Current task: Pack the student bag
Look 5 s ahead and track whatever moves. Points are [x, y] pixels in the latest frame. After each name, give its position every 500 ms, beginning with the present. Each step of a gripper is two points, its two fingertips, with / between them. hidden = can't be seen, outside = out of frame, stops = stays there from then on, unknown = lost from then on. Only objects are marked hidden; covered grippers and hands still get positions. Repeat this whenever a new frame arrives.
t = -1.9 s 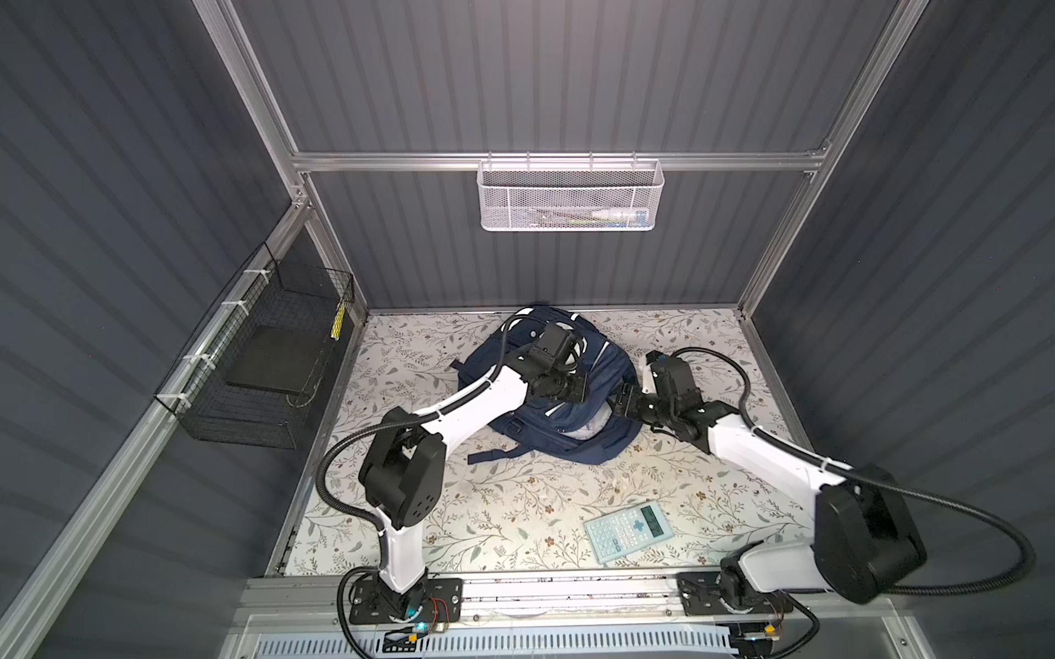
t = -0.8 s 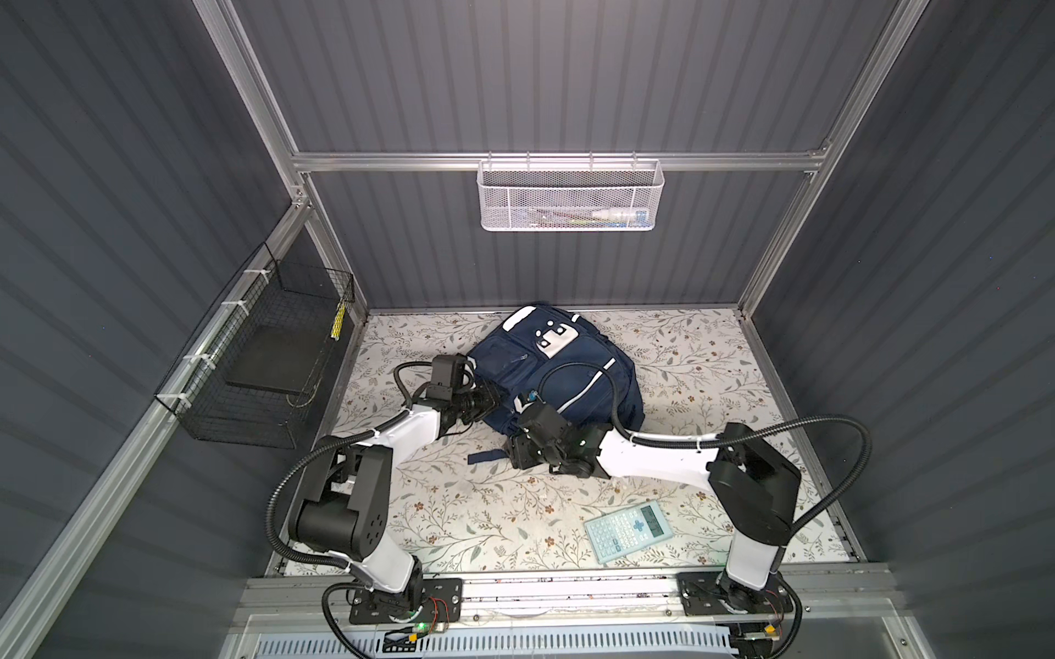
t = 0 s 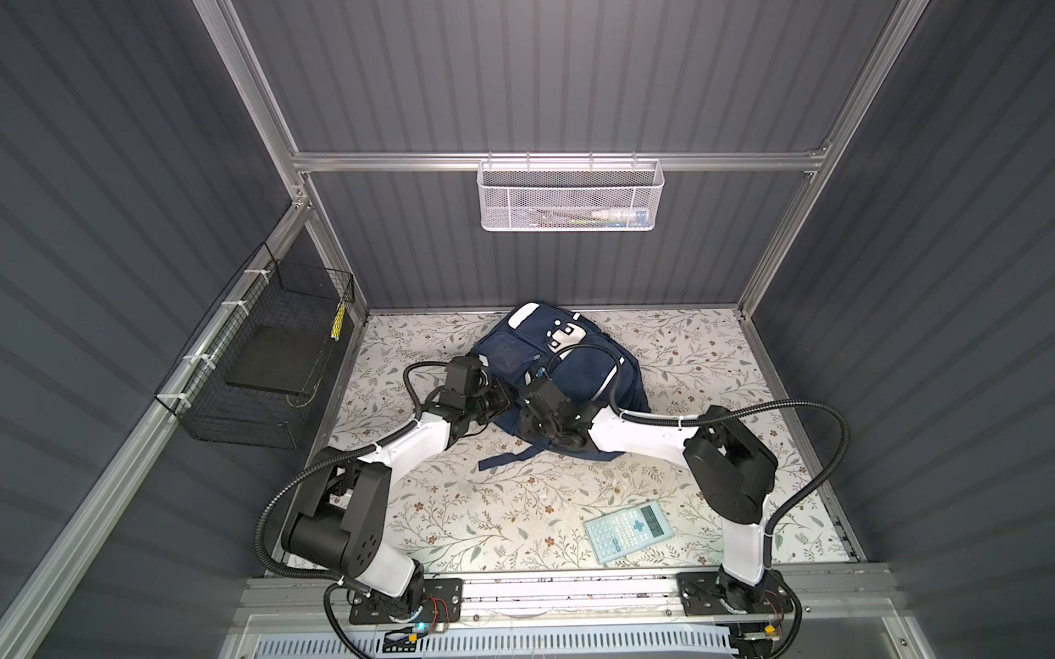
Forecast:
navy blue backpack: [560, 381] [557, 381] [554, 382] [542, 386] [532, 389] [531, 389] [529, 389] [527, 395] stops
robot's left gripper: [518, 395]/[519, 395] [511, 399]/[511, 399] [507, 400]/[508, 400] [472, 396]/[495, 381] [505, 432]/[516, 423] [501, 420]/[503, 419] [488, 414]/[492, 411] [461, 419]/[479, 406] [500, 431]/[503, 428] stops
robot's right gripper: [524, 415]/[528, 415] [553, 431]/[555, 430] [616, 429]/[618, 429] [551, 447]/[553, 447] [513, 446]/[515, 446] [566, 439]/[568, 438] [579, 432]/[580, 431] [515, 445]/[516, 445] [513, 449]/[514, 449] [580, 412]/[582, 411] [583, 397]/[591, 394]

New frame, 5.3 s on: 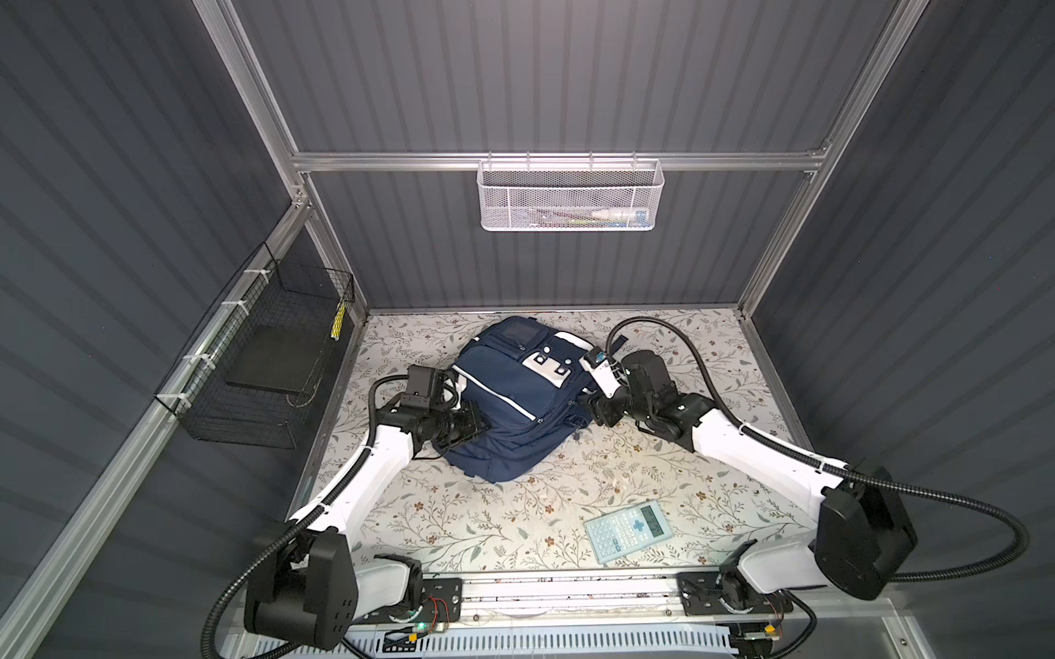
navy blue backpack: [521, 397] [519, 397] [521, 398] [546, 399] [546, 399] [546, 398] [546, 397] [546, 397] [547, 397] [552, 400] [554, 402]
robot's left gripper: [487, 426]/[489, 425] [483, 427]/[485, 426] [483, 426]/[484, 425] [485, 407]/[487, 406] [483, 403]/[489, 400] [475, 400]/[483, 396] [473, 408]/[485, 402] [490, 419]/[501, 414] [515, 427]/[536, 427] [517, 427]/[518, 427] [483, 400]/[485, 400]
robot's right gripper: [581, 400]/[601, 382] [542, 425]/[540, 401] [539, 413]/[538, 410] [546, 442]/[546, 421] [552, 432]/[553, 408] [549, 431]/[549, 415] [550, 426]/[551, 404] [547, 420]/[547, 419] stops

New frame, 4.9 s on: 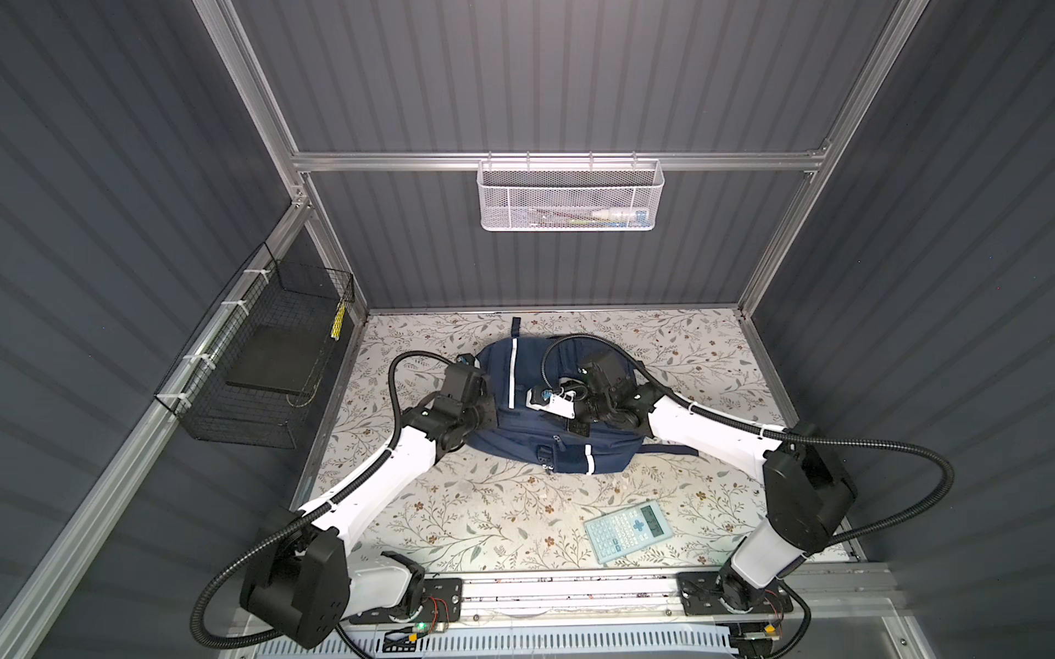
navy blue backpack: [556, 404] [547, 394] [534, 399] [533, 401] [542, 404] [553, 406] stops
robot's left gripper: [484, 406]/[485, 405] [498, 409]/[499, 409] [528, 438]/[529, 438] [517, 432]/[518, 432] [484, 402]/[485, 402] [539, 437]/[540, 437] [530, 434]/[531, 434] [504, 405]/[505, 405] [471, 403]/[490, 398] [517, 383]/[546, 386] [522, 398]/[550, 404]
robot's right gripper: [543, 416]/[543, 415] [558, 405]/[560, 395] [553, 435]/[560, 406] [545, 423]/[546, 420] [578, 403]/[580, 393] [570, 424]/[580, 392] [558, 425]/[558, 420] [560, 415]/[561, 412] [568, 419]/[569, 409] [606, 419]/[625, 402] [630, 505]/[665, 510]

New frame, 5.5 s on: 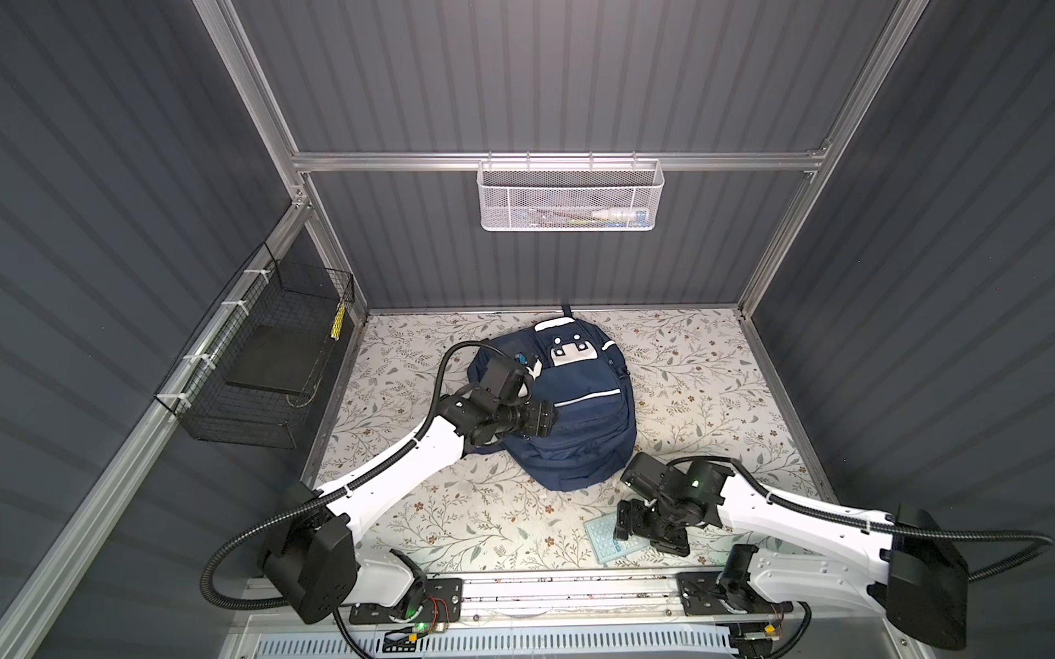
light blue calculator: [628, 530] [618, 520] [613, 510] [638, 506] [652, 503] [651, 501] [657, 505] [653, 507] [654, 507] [664, 498] [648, 435]
robot's left gripper: [527, 409]/[557, 415] [524, 409]/[553, 415] [522, 412]/[552, 418] [530, 424]/[554, 430] [575, 473]/[589, 481] [606, 491]/[613, 496] [628, 496]/[635, 500] [609, 461]/[619, 465] [551, 423]/[585, 441] [552, 407]/[579, 435] [595, 392]/[596, 393]
robot's right gripper: [616, 536]/[656, 548] [612, 508]/[650, 525] [594, 499]/[636, 509] [630, 490]/[670, 504] [647, 493]/[685, 517] [639, 480]/[677, 503] [642, 481]/[682, 499] [632, 498]/[674, 514] [635, 506]/[673, 515] [644, 493]/[682, 503] [637, 447]/[673, 457]

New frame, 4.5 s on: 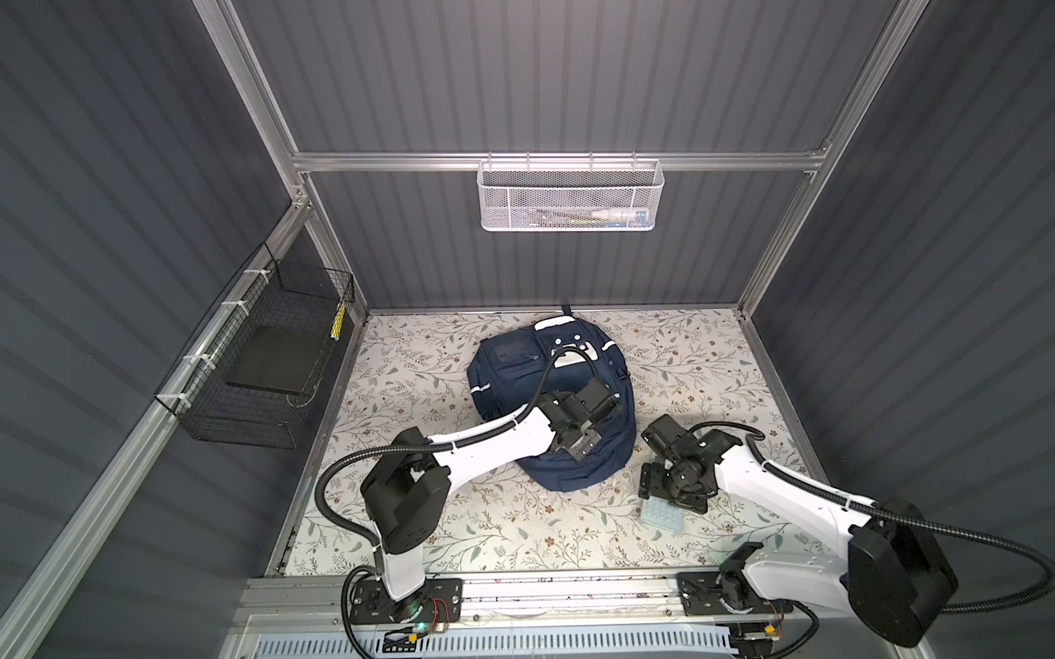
light blue calculator: [664, 498] [648, 435] [624, 400] [609, 394] [594, 395] [585, 396] [585, 400] hidden hidden hidden hidden
robot's left gripper: [552, 407]/[579, 435] [595, 392]/[597, 393] [602, 375]/[603, 375] [595, 371]/[596, 371] [592, 370]/[594, 370] [587, 367]/[588, 367] [598, 371]/[599, 370] [600, 372]/[601, 371] [601, 375]/[602, 374] [595, 376]/[620, 374] [538, 397]/[567, 390]
robot's right gripper: [644, 493]/[682, 503] [637, 447]/[673, 457] [599, 396]/[632, 407] [590, 387]/[624, 401] [583, 378]/[611, 393] [578, 377]/[601, 392] [582, 402]/[585, 404] [585, 399]/[590, 401] [580, 410]/[583, 411] [604, 427]/[624, 433] [618, 446]/[649, 454]

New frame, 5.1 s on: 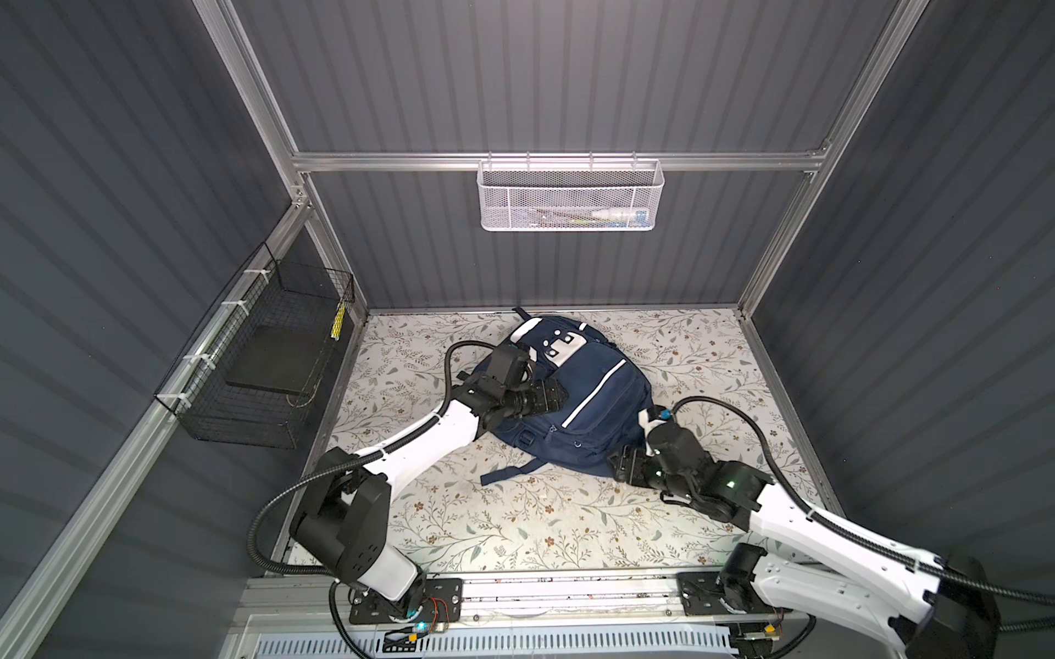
robot's left gripper: [538, 401]/[567, 394] [536, 399]/[562, 393] [545, 405]/[553, 403] [553, 406]/[554, 405] [554, 404]/[555, 404] [558, 406]/[559, 405] [557, 412]/[558, 411] [557, 414]/[557, 413] [559, 413]/[560, 413] [568, 417]/[568, 417] [571, 422]/[572, 421]
robot's right gripper: [606, 457]/[633, 462] [548, 455]/[574, 454] [540, 442]/[561, 442] [566, 430]/[567, 430] [559, 438]/[583, 438] [562, 423]/[589, 430] [571, 426]/[582, 428] [568, 430]/[577, 431] [581, 432]/[586, 432] [592, 435]/[606, 436] [594, 443]/[603, 443]

